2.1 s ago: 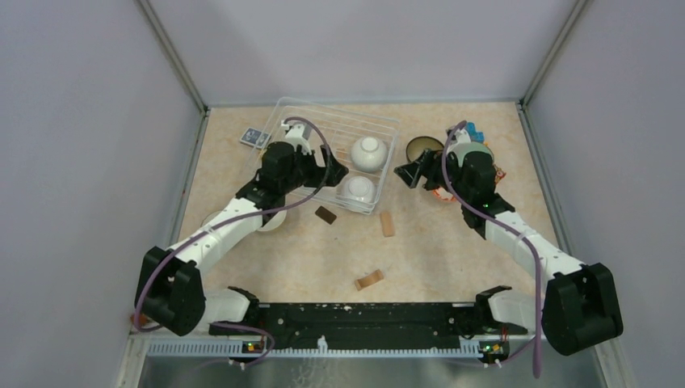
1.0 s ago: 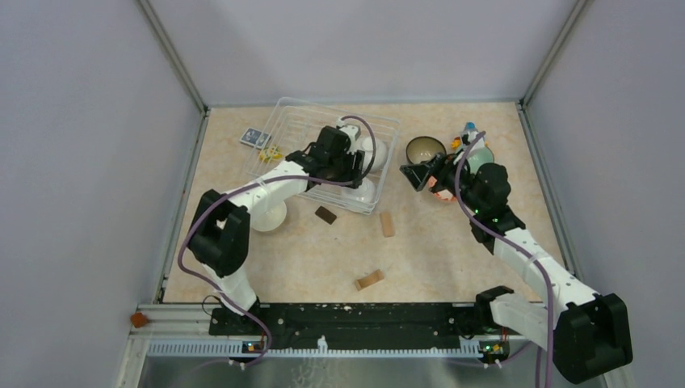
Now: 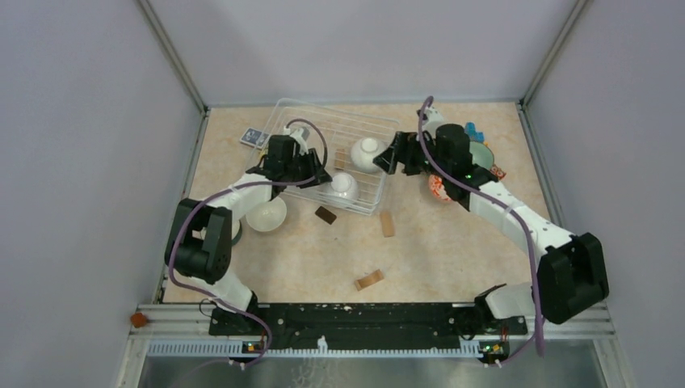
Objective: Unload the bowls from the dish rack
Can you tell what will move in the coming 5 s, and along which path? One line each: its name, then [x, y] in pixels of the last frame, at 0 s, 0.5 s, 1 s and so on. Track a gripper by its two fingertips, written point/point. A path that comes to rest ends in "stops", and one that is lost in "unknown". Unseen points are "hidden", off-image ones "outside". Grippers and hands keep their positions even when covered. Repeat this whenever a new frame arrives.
small white bowl: [341, 188] [341, 188] [347, 189] [351, 189] [353, 189] [353, 189] [352, 188] [347, 180] [346, 175] stops
robot's left gripper: [325, 180]/[331, 179] [321, 181]/[331, 179] [331, 183]/[337, 182] [339, 169]/[340, 169] [334, 180]/[337, 179] [334, 168]/[348, 167] [334, 180]/[345, 180] [332, 170]/[334, 170] [332, 167]/[332, 167] [332, 168]/[332, 168] [324, 176]/[333, 174]
robot's right gripper: [374, 160]/[395, 158] [346, 167]/[369, 166] [344, 176]/[364, 174] [344, 175]/[363, 173] [345, 172]/[365, 170] [357, 163]/[376, 161] [360, 160]/[382, 158] [355, 169]/[375, 167] [345, 170]/[366, 168] [338, 172]/[359, 173] [339, 171]/[353, 172]

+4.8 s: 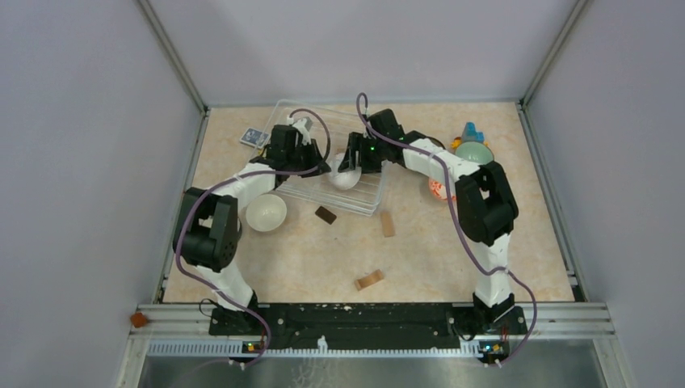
small white bowl: [344, 171] [348, 164] [369, 154] [397, 148] hidden [471, 218] [472, 221] [472, 221] [472, 221] [472, 221] hidden
robot's left gripper: [328, 170]/[331, 170] [318, 168]/[330, 166] [305, 165]/[319, 164] [303, 165]/[318, 164] [309, 171]/[323, 170] [311, 172]/[325, 171] [311, 171]/[325, 171] [311, 171]/[325, 171] [311, 172]/[325, 171] [297, 174]/[320, 168] [318, 167]/[342, 164]
robot's right gripper: [340, 172]/[354, 173] [340, 170]/[354, 171] [358, 149]/[374, 146] [423, 170]/[443, 169] [462, 195]/[481, 201] [472, 215]/[489, 223] [460, 210]/[487, 221] [451, 204]/[477, 213] [424, 194]/[448, 196] [409, 189]/[430, 185] [398, 188]/[416, 183]

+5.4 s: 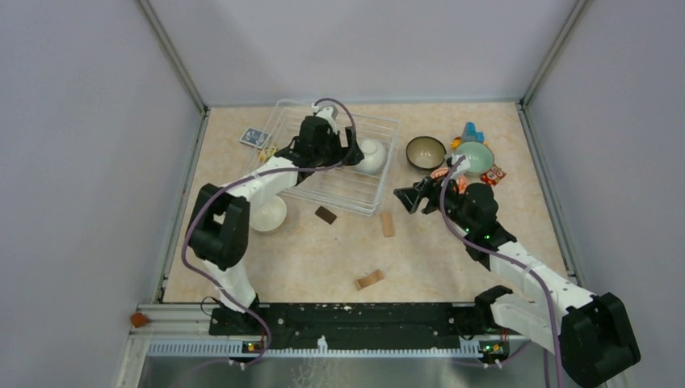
robot's left gripper: [339, 158]/[363, 156] [348, 147]/[368, 144] [350, 149]/[363, 147] [341, 158]/[351, 158] [336, 154]/[346, 154] [340, 139]/[356, 139] [345, 145]/[359, 146] [345, 149]/[356, 150] [345, 153]/[354, 153] [342, 165]/[350, 166] [337, 178]/[345, 179]
robot's right gripper: [396, 189]/[413, 183] [397, 190]/[414, 183] [397, 190]/[414, 184] [397, 190]/[414, 184] [396, 190]/[414, 184] [396, 191]/[414, 185] [397, 191]/[415, 185] [397, 190]/[415, 185] [397, 188]/[415, 182] [389, 149]/[409, 146] [366, 142]/[384, 137]

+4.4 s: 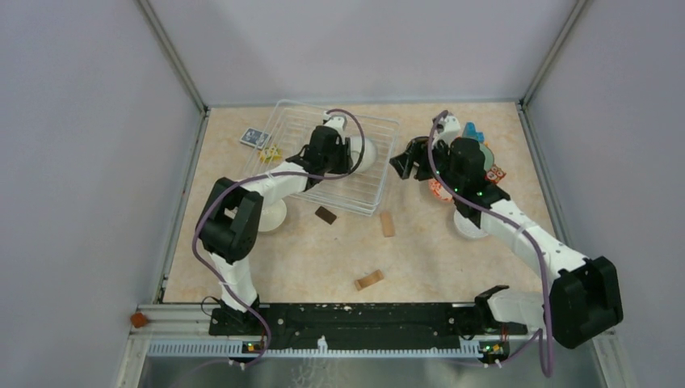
large off-white footed bowl: [359, 153] [359, 161] [360, 165] [359, 168] [359, 168] [359, 168] [359, 168] [359, 168] [357, 168] [349, 168] [342, 153]
robot's left gripper: [343, 163]/[351, 164] [337, 178]/[345, 179] [336, 175]/[344, 176] [333, 175]/[341, 175] [324, 167]/[336, 167] [301, 166]/[328, 160] [319, 158]/[345, 152] [326, 169]/[346, 163] [334, 177]/[348, 172] [334, 173]/[334, 173] [324, 153]/[324, 153]
robot's right gripper: [392, 159]/[412, 155] [367, 137]/[385, 132] [364, 156]/[379, 151] [360, 169]/[373, 163] [382, 143]/[399, 137] [389, 171]/[405, 166] [388, 176]/[403, 170] stops

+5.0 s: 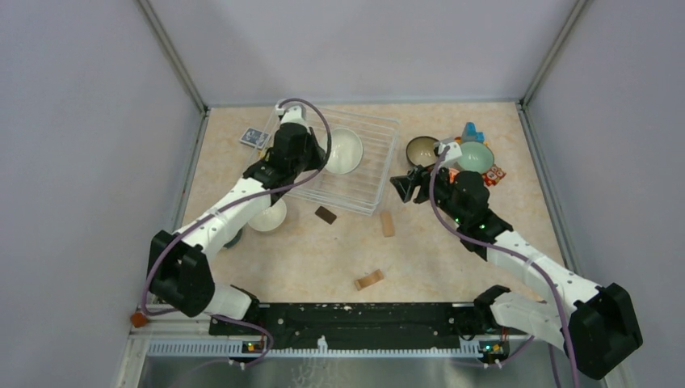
large off-white footed bowl: [341, 151] [362, 165] [384, 171] [402, 180] [413, 191] [413, 197] [406, 190] stops
white wire dish rack: [325, 156] [325, 156] [325, 156] [325, 156] [325, 156] [325, 156] [325, 156] [325, 156] [325, 156] [332, 142] [336, 135]
robot's left gripper: [324, 153]/[324, 153] [344, 162]/[344, 162] [364, 163]/[364, 163] [373, 159]/[397, 166] [350, 153]/[378, 157] [306, 156]/[333, 152] [281, 169]/[309, 160] [262, 187]/[286, 173] [262, 196]/[265, 193] [291, 178]/[292, 177] [285, 165]/[300, 156]
robot's right gripper: [392, 177]/[407, 171] [389, 165]/[410, 160] [396, 176]/[414, 174] [422, 180]/[423, 180] [432, 193]/[432, 193] [432, 203]/[432, 203] [423, 196]/[423, 196] [417, 182]/[435, 188] [421, 165]/[440, 170] [426, 162]/[445, 165] [438, 167]/[467, 170]

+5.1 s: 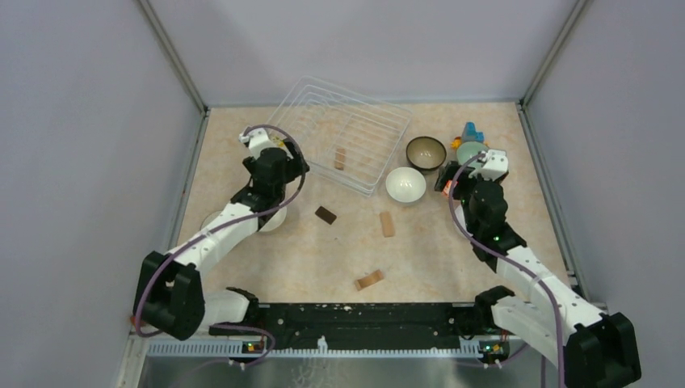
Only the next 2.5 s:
robot's left gripper: [275, 168]/[300, 156] [260, 175]/[288, 166] [256, 176]/[286, 171] [247, 183]/[277, 179] [245, 185]/[273, 183] [250, 182]/[278, 182]
robot's right gripper: [442, 166]/[475, 171] [467, 171]/[499, 177] [461, 188]/[491, 193] [466, 181]/[496, 187] stops

